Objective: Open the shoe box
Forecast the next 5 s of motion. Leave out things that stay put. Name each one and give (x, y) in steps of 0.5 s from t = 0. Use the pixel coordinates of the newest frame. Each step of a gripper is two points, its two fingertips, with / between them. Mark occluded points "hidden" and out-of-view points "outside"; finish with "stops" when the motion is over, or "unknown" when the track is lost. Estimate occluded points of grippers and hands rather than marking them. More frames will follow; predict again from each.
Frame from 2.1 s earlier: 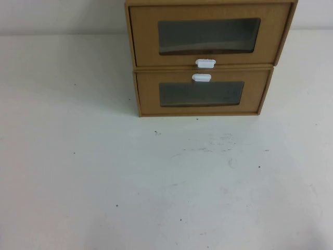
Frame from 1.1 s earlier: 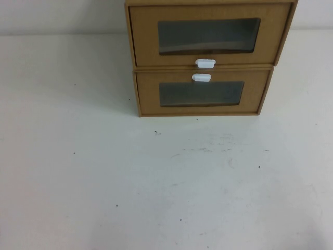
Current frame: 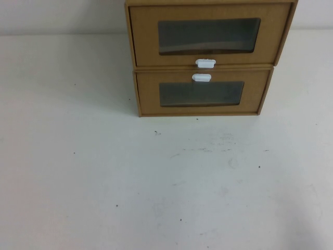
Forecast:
brown cardboard shoe box with window: (209, 34) (209, 34) (209, 34) (209, 34) (209, 34) (209, 34) (212, 35) (217, 35) stops
right gripper: outside outside outside outside outside (276, 94)/(272, 98) (278, 91)/(274, 95) (280, 85)/(276, 89) (282, 83)/(278, 87) (305, 63)/(302, 67) (296, 70)/(293, 74)

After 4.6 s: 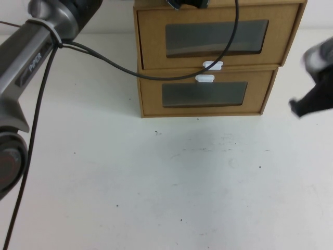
brown cardboard shoe box with window: (217, 35) (217, 35) (217, 35) (217, 35) (217, 35) (217, 35) (217, 37) (214, 42) stops
brown cardboard shoe box with window: (206, 92) (206, 92) (206, 92) (206, 92) (206, 92) (206, 92) (205, 94) (202, 103) stops
right gripper: (311, 58)/(308, 63) (293, 72)/(289, 77) (276, 57)/(272, 61) (289, 46)/(284, 50) (258, 71)/(255, 75) (254, 74)/(251, 80) (255, 74)/(253, 80) (241, 83)/(238, 88) (236, 86)/(234, 92) (230, 87)/(228, 93) (219, 78)/(216, 86)

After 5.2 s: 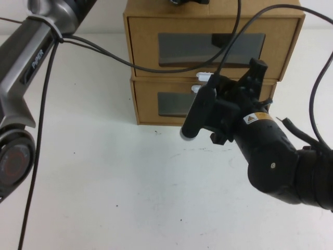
right gripper: (214, 74)/(212, 83) (214, 79)/(210, 96) (212, 73)/(208, 91) (207, 74)/(204, 90) (201, 74)/(199, 90) (205, 73)/(203, 87) (197, 70)/(196, 84) (198, 67)/(196, 82) (201, 72)/(199, 86) (205, 77)/(203, 89) (204, 76)/(203, 89)

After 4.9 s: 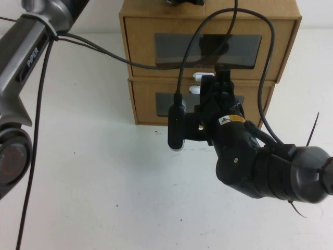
brown cardboard shoe box with window: (209, 42) (209, 42) (209, 42) (209, 42) (209, 42) (209, 43) (208, 45) (208, 49) (209, 63) (209, 75) (207, 80)
right gripper: (204, 77)/(202, 89) (206, 76)/(204, 88) (202, 72)/(200, 84) (202, 73)/(200, 80) (202, 73)/(200, 79) (202, 76)/(200, 81) (202, 81)/(200, 86) (200, 90)/(198, 95) (202, 115)/(201, 120) (203, 134)/(202, 144) (202, 138)/(199, 161)

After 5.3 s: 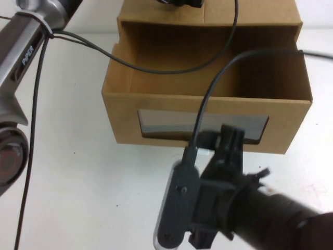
right gripper: (200, 133)/(196, 165) (199, 78)/(176, 138) outside outside outside outside outside outside outside outside outside

